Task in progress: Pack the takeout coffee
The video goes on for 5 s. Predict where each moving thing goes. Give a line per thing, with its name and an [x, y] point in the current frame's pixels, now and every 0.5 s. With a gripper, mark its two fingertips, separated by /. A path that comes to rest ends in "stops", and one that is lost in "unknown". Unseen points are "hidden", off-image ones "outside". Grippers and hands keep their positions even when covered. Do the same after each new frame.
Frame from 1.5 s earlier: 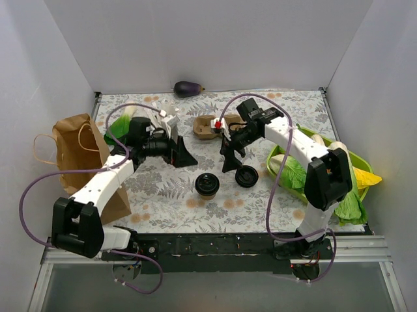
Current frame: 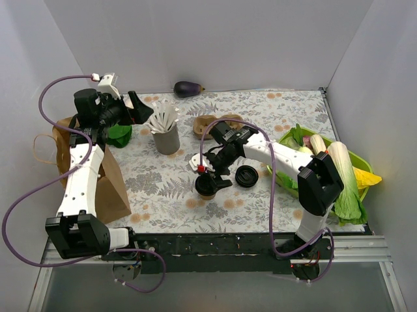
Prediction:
brown coffee cup with black lid: [206, 186] [209, 177] [213, 168] [216, 159] [246, 144] [263, 137] stops
robot's left gripper: [133, 110]/[153, 109] [136, 112]/[155, 111] [137, 114]/[155, 112] [138, 113]/[156, 112] [139, 113]/[157, 112] [141, 114]/[158, 112] [142, 114]/[159, 113] [142, 113]/[159, 112] [143, 118]/[159, 116] [143, 120]/[160, 119] [144, 122]/[160, 120]
robot's right gripper: [213, 191]/[202, 173] [213, 190]/[203, 175] [212, 190]/[203, 174] [219, 164]/[214, 149] [251, 142]/[254, 127] [264, 137]/[268, 125] [259, 127]/[265, 111] [230, 130]/[231, 116] [222, 124]/[223, 111] [225, 127]/[227, 115] [232, 134]/[231, 122]

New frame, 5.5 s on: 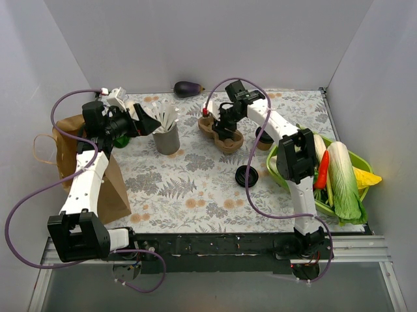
cardboard two-cup carrier: [221, 133] [221, 133] [221, 133] [221, 133] [221, 133] [221, 133] [221, 133] [225, 126] [220, 117] [222, 115] [212, 150]
second cardboard two-cup carrier: [221, 135] [221, 135] [221, 135] [221, 135] [221, 135] [221, 135] [221, 135] [225, 128] [212, 134] [206, 133] [206, 133]
robot's left gripper: [144, 124]/[160, 122] [144, 124]/[160, 122] [143, 123]/[160, 122] [143, 123]/[160, 122] [143, 123]/[159, 122] [142, 124]/[159, 122] [142, 124]/[159, 122] [138, 124]/[155, 121] [135, 116]/[152, 114] [132, 112]/[149, 111] [131, 108]/[149, 108]
robot's right gripper: [220, 139]/[220, 127] [217, 131]/[225, 123] [218, 134]/[226, 126] [218, 133]/[225, 127] [219, 132]/[224, 128] [219, 133]/[224, 128] [220, 132]/[224, 128] [223, 126]/[228, 123] [219, 119]/[222, 115] [222, 118]/[225, 113] [214, 152]/[214, 146]

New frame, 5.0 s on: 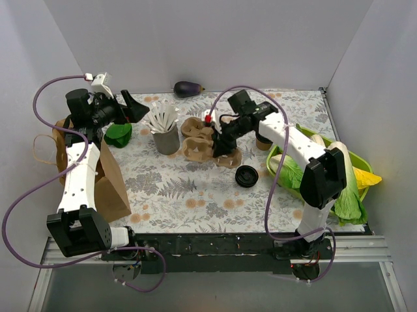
cardboard two-cup carrier: [211, 153] [214, 159] [225, 160] [245, 184] [264, 210] [267, 214] stops
brown paper bag: [93, 169] [93, 169] [93, 169] [93, 169] [93, 169] [93, 169] [93, 169] [95, 169] [97, 168] [94, 165] [90, 155]
robot's left gripper: [131, 108]/[149, 108] [130, 109]/[149, 109] [129, 111]/[148, 111] [135, 110]/[152, 112] [139, 107]/[154, 110] [133, 81]/[150, 88] [42, 86]/[82, 85] [30, 145]/[66, 141] [45, 150]/[71, 148] [66, 149]/[68, 149] [63, 139]/[65, 139]
robot's right gripper: [214, 155]/[213, 149] [216, 161]/[216, 156] [223, 153]/[223, 147] [249, 189]/[248, 182] [267, 212]/[266, 205] [268, 217]/[263, 198] [238, 186]/[239, 165] [230, 184]/[232, 165] [232, 185]/[234, 166] [232, 182]/[235, 163] [233, 181]/[236, 162]

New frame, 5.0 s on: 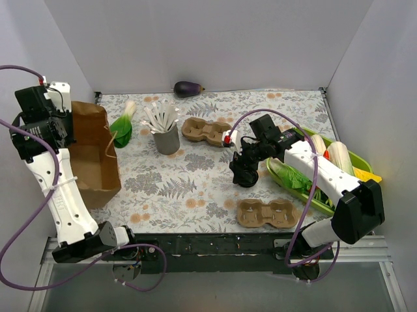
brown paper bag: [89, 155] [86, 130] [100, 120] [152, 127] [165, 151] [176, 154] [179, 150] [179, 148] [177, 148] [176, 148] [177, 152]
robot's left gripper: [62, 137]/[63, 137] [61, 114]/[63, 114] [75, 89]/[77, 90] [119, 97]/[120, 99] [139, 130]/[140, 131] [164, 140]/[165, 142] [165, 109]/[175, 124] [147, 107]/[164, 120] [143, 128]/[155, 135] [146, 138]/[147, 139] [149, 138]/[150, 139]
robot's right gripper: [233, 181]/[236, 162] [233, 182]/[236, 163] [233, 181]/[237, 162] [248, 152]/[260, 139] [248, 161]/[256, 146] [250, 167]/[256, 150] [256, 180]/[259, 159] [262, 194]/[263, 173] [257, 190]/[259, 170] [255, 189]/[256, 170] [254, 190]/[255, 171]

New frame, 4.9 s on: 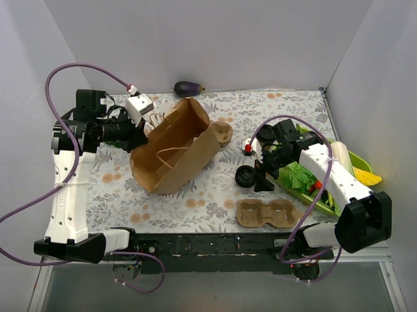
brown paper bag: [175, 148] [193, 175] [198, 166] [196, 161] [188, 159] stops
robot's left gripper: [148, 139]/[149, 141] [170, 163]/[171, 165] [175, 162]/[175, 163] [168, 152]/[173, 161] [165, 127]/[179, 143] [152, 89]/[177, 109] [151, 79]/[177, 95] [153, 80]/[178, 96] [152, 81]/[177, 97] [152, 82]/[176, 98] [152, 85]/[176, 101]
robot's right gripper: [254, 190]/[255, 170] [253, 191]/[255, 173] [247, 182]/[248, 163] [241, 172]/[242, 152] [229, 180]/[230, 165] [240, 172]/[245, 155] [268, 205]/[268, 187] [273, 216]/[271, 201] [271, 219]/[269, 205] [269, 218]/[267, 206] [267, 218]/[266, 208]

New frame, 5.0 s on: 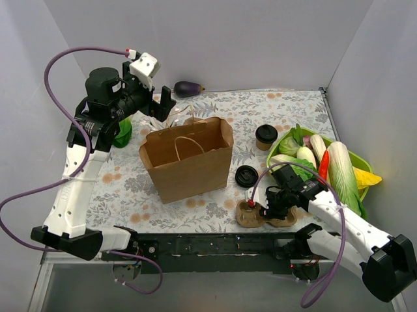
cardboard two-cup carrier: [267, 213] [262, 194] [234, 141] [207, 107] [191, 128] [208, 154] [202, 168] [196, 167] [196, 164] [196, 167] [197, 169]
brown paper bag: [187, 159] [187, 159] [187, 159] [187, 159] [188, 161] [197, 170] stops
robot's left gripper: [151, 85]/[176, 101] [140, 87]/[165, 102] [136, 104]/[160, 118] [135, 113]/[159, 121] [127, 108]/[152, 111] [134, 117]/[158, 121] [143, 123]/[165, 127] [148, 125]/[168, 128] [152, 132]/[170, 134] [153, 135]/[171, 137] [152, 135]/[171, 137]
robot's right gripper: [268, 217]/[266, 208] [265, 199]/[264, 193] [235, 145]/[235, 137] [212, 112]/[212, 104] [194, 131]/[194, 124] [211, 158]/[210, 151] [206, 168]/[203, 161] [202, 165]/[198, 158] [203, 165]/[201, 158] [202, 170]/[201, 164] [204, 171]/[201, 165]

